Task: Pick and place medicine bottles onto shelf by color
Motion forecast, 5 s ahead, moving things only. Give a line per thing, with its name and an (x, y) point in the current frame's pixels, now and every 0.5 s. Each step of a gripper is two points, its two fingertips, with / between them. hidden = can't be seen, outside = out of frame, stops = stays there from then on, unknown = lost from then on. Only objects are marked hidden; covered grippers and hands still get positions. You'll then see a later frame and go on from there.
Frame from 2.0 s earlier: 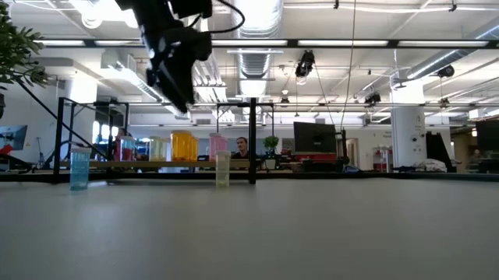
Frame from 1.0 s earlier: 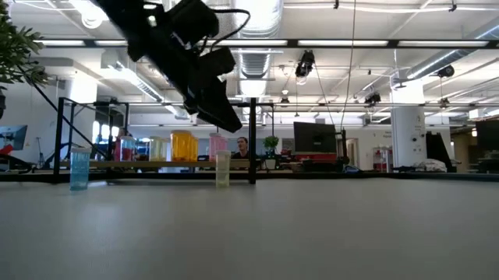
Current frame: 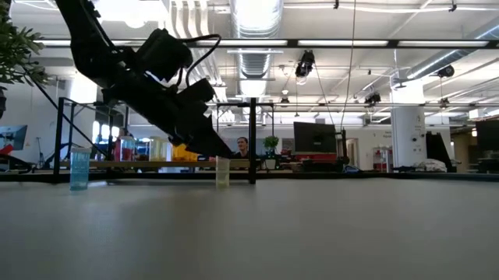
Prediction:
pale yellow medicine bottle: (223, 169) (223, 169) (231, 156) (197, 133) (156, 132) (144, 143) (143, 147) stops
robot's left gripper: (224, 156)/(229, 154) (223, 158)/(225, 158) (230, 147)/(232, 146) (199, 119)/(202, 117) (155, 121)/(159, 119) (142, 136)/(148, 136) (141, 142)/(148, 142) (138, 142)/(146, 142) (138, 144)/(147, 144) (138, 136)/(151, 137) (150, 105)/(162, 103)

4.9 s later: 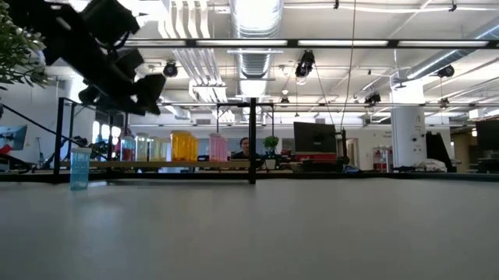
blue medicine bottle: (80, 169) (80, 169) (80, 169) (80, 169) (80, 169) (82, 164) (90, 152) (97, 139) (107, 138) (109, 145) (112, 147)
robot's left gripper: (144, 116)/(157, 115) (167, 90)/(178, 82) (114, 107)/(129, 100) (83, 124)/(98, 123) (74, 144)/(89, 145) (70, 154)/(82, 155) (76, 152)/(84, 153) (94, 126)/(93, 126) (105, 127)/(101, 127) (109, 134)/(106, 134) (113, 138)/(111, 139)

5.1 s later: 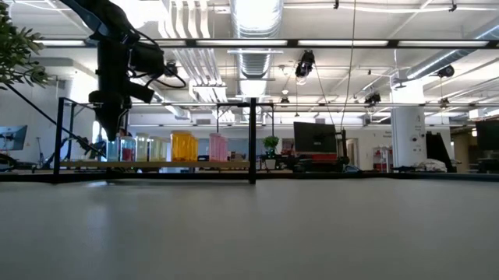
robot's left gripper: (113, 138)/(111, 139) (110, 138)/(109, 139) (112, 135)/(112, 137) (129, 105)/(130, 104) (136, 59)/(141, 54) (137, 56)/(142, 48) (130, 49)/(133, 38) (133, 57)/(134, 44) (136, 73)/(137, 60) (139, 81)/(140, 68) (139, 82)/(140, 69)

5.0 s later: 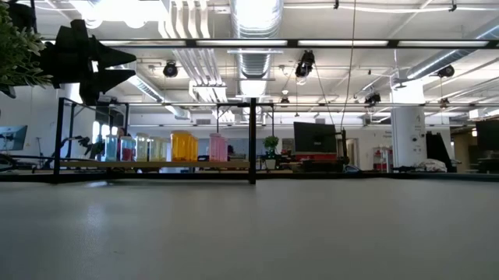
robot's right gripper: outside outside outside outside (355, 6)/(362, 16) (373, 44)/(381, 51) (387, 52)/(397, 60) (386, 63)/(396, 68) (381, 69)/(392, 76) (384, 64)/(395, 72) (389, 57)/(399, 66)

